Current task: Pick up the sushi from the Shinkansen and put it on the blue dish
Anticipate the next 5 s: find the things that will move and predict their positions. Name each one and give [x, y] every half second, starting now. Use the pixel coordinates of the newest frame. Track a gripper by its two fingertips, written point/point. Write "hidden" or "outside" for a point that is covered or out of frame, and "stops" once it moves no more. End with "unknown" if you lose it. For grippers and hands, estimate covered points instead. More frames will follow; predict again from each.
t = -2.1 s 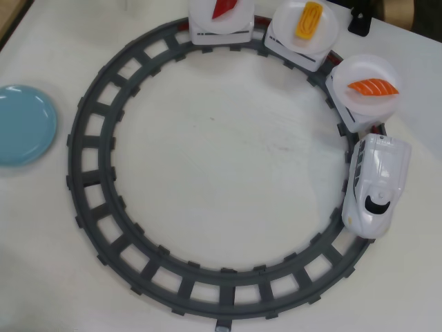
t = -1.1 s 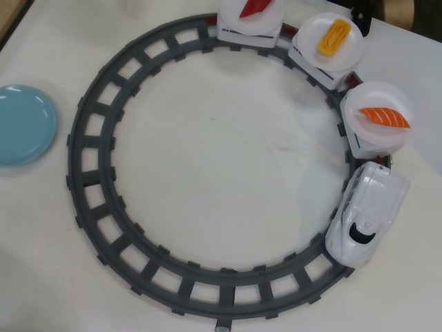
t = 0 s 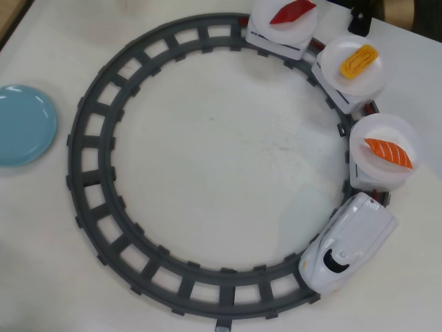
orange salmon sushi: [388, 153] [386, 168] [383, 184] [378, 199] [371, 215] [364, 230] [353, 243] [340, 256] [326, 267] [311, 275] [294, 281]
yellow egg sushi: [358, 62] [366, 75] [375, 88] [380, 102] [385, 117] [388, 132] [389, 148] [389, 164] [386, 180] [381, 196] [374, 211]
red tuna sushi: [293, 12] [306, 19] [319, 26] [331, 35] [343, 45] [354, 56] [364, 68] [373, 82] [380, 96] [385, 112] [389, 128]
white toy Shinkansen engine: [347, 243] [335, 253] [323, 264] [308, 273] [293, 280] [276, 286] [258, 290] [239, 291] [219, 291] [201, 288] [184, 283]
white train car with plate: [384, 152] [382, 167] [381, 182] [376, 196] [370, 211] [363, 225] [353, 239] [342, 251] [329, 262] [315, 271] [299, 279]
white train car with plate: [352, 71] [359, 84] [366, 97] [372, 111] [378, 124] [382, 138] [384, 154] [384, 169] [381, 185] [376, 200] [369, 215]
white train car with plate: [283, 21] [296, 28] [308, 35] [320, 44] [332, 53] [344, 63] [353, 74] [362, 88] [370, 101] [376, 114] [380, 129]
white robot gripper: outside outside [97, 221]/[94, 234] [119, 236]/[116, 249] [155, 260]/[152, 274] [184, 284]/[180, 300] [217, 287]/[211, 314] [254, 285]/[245, 316] [268, 293]/[262, 323] [284, 298]/[275, 324] [278, 285]/[283, 312]

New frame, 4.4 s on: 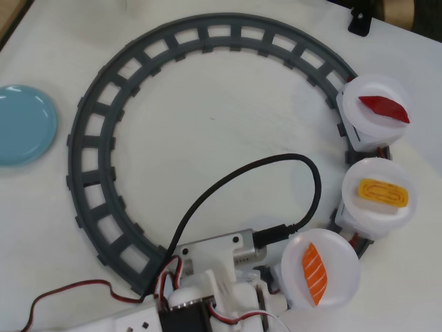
orange salmon sushi: [314, 274] [298, 280] [281, 286] [262, 290] [244, 289] [236, 278] [165, 203] [60, 146] [17, 143] [17, 126] [18, 115]
yellow egg sushi: [383, 193] [376, 208] [368, 223] [359, 236] [347, 249] [334, 260] [320, 270] [304, 278] [285, 285] [267, 289] [248, 291]
red tuna sushi: [385, 109] [388, 125] [391, 141] [391, 157] [390, 173] [386, 188] [381, 204] [375, 219] [366, 234] [355, 248] [341, 260]
white toy Shinkansen engine: [204, 289] [187, 284] [170, 278] [154, 270] [140, 261] [129, 251] [119, 241] [110, 229] [102, 215] [95, 199] [91, 184]
white train car with plate: [318, 270] [303, 277] [287, 284] [269, 288] [251, 291] [233, 292] [215, 291] [197, 287] [179, 283] [163, 275] [146, 265]
white train car with plate: [378, 197] [371, 212] [363, 227] [354, 240] [343, 251] [330, 261] [317, 271] [301, 278] [285, 285] [266, 289] [248, 291]
white train car with plate: [375, 111] [379, 126] [383, 141] [385, 155] [384, 170] [381, 185] [377, 200] [370, 215] [363, 229] [352, 242] [341, 254]
white robot gripper: [285, 301]/[273, 326] [279, 288]/[282, 315] [273, 277]/[288, 305] [260, 279]/[279, 303] [236, 283]/[251, 294] [227, 270]/[239, 285] [162, 190]/[159, 210] [52, 133]/[47, 157] [5, 130]/[7, 156] [5, 113]/[8, 138] [1, 99]/[3, 130]

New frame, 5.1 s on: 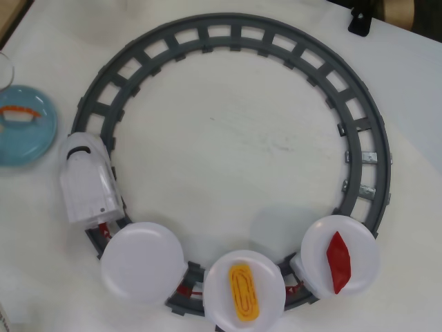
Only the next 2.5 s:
yellow egg sushi: [244, 292] [224, 291] [204, 288] [185, 284] [167, 276] [153, 269]
red tuna sushi: [338, 262] [324, 273] [307, 282] [288, 288] [268, 293] [253, 295]
white toy Shinkansen engine: [90, 181] [86, 165] [84, 148] [85, 133] [87, 119] [90, 109]
white train car with plate: [143, 264] [129, 252] [116, 240] [106, 225] [96, 211] [90, 199]
white train car with plate: [244, 292] [225, 292] [206, 290] [187, 286] [170, 279] [157, 273]
white train car with plate: [338, 256] [325, 266] [309, 275] [292, 283] [274, 288] [260, 291]

